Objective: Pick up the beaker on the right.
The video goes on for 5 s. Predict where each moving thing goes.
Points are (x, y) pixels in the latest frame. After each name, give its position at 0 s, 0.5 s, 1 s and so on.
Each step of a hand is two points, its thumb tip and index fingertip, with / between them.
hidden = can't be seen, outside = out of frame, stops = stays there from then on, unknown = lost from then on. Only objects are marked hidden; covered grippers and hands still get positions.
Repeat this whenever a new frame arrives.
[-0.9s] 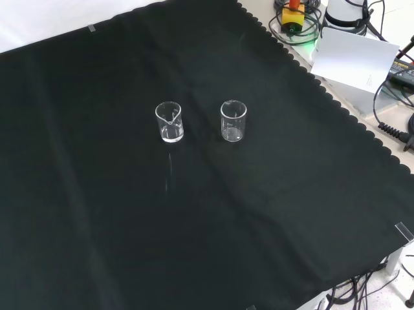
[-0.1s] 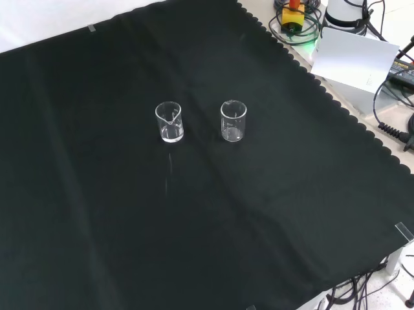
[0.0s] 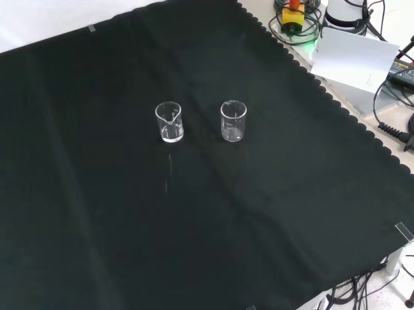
white five-fingered robot hand: outside outside outside outside outside (179, 98)/(133, 98) (179, 103)/(133, 103) (186, 109)/(139, 113) (190, 114)/(141, 119) (190, 118)/(142, 123) (189, 120)/(144, 125)

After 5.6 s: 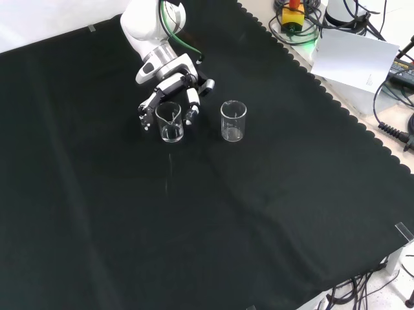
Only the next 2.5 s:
clear glass beaker with liquid: (169, 121) (169, 121) (170, 123) (171, 121) (171, 114) (163, 91)
white five-fingered robot hand: (188, 123)/(146, 129) (186, 123)/(146, 128) (186, 126)/(152, 134) (188, 125)/(155, 130) (189, 120)/(155, 122) (182, 98)/(146, 97)

